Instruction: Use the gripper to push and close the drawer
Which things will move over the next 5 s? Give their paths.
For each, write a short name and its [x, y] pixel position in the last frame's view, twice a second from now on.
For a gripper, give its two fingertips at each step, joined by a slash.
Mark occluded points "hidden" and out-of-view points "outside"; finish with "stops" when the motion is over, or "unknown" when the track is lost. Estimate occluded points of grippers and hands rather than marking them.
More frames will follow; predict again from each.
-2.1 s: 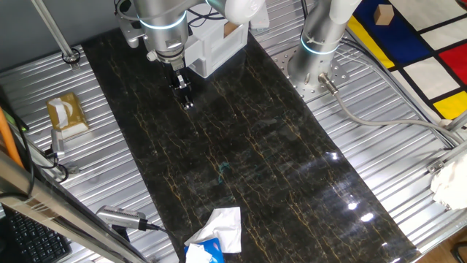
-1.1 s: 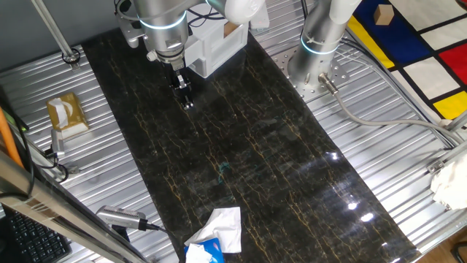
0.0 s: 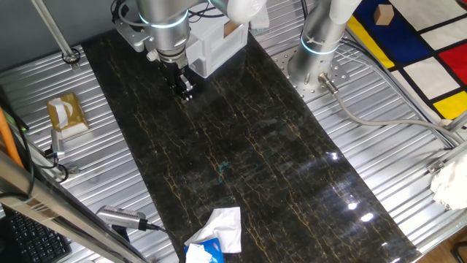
white plastic drawer: [182, 38] [182, 38] [182, 38] [182, 38] [182, 38] [182, 38] [182, 38] [182, 38] [182, 38] [184, 37] [191, 33]
gripper: [184, 101]/[175, 91] [180, 97]/[180, 96] [179, 96]/[179, 96] [174, 93]/[174, 93] [159, 89]/[159, 89] [156, 79]/[156, 79] [153, 75]/[153, 75] [154, 73]/[154, 73] [166, 69]/[166, 69] [171, 64]/[171, 64] [175, 61]/[175, 61]

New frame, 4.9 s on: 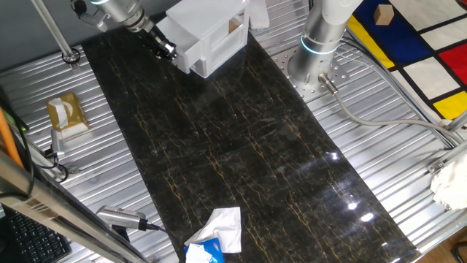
white plastic drawer: [190, 34] [195, 30] stops
gripper: [175, 61]/[175, 61] [182, 64]/[182, 64] [183, 65]/[183, 65] [183, 65]/[183, 65] [184, 64]/[184, 64] [185, 64]/[185, 64] [184, 64]/[184, 64] [184, 64]/[184, 64] [184, 64]/[184, 64] [182, 64]/[182, 64] [169, 68]/[169, 68]

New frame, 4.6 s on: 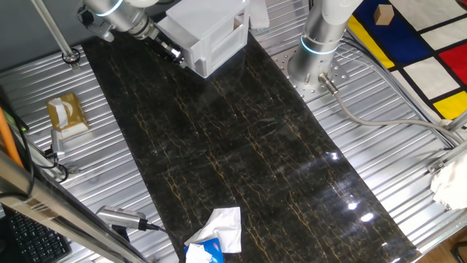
white plastic drawer: [197, 28] [197, 28] [197, 28] [198, 28] [202, 25] [205, 22] stops
gripper: [181, 65]/[181, 65] [169, 68]/[169, 68] [179, 65]/[179, 65] [185, 63]/[185, 63] [193, 60]/[193, 60] [197, 59]/[197, 59] [199, 59]/[199, 59] [202, 60]/[202, 60] [200, 60]/[200, 60] [196, 61]/[196, 61] [193, 72]/[193, 72]

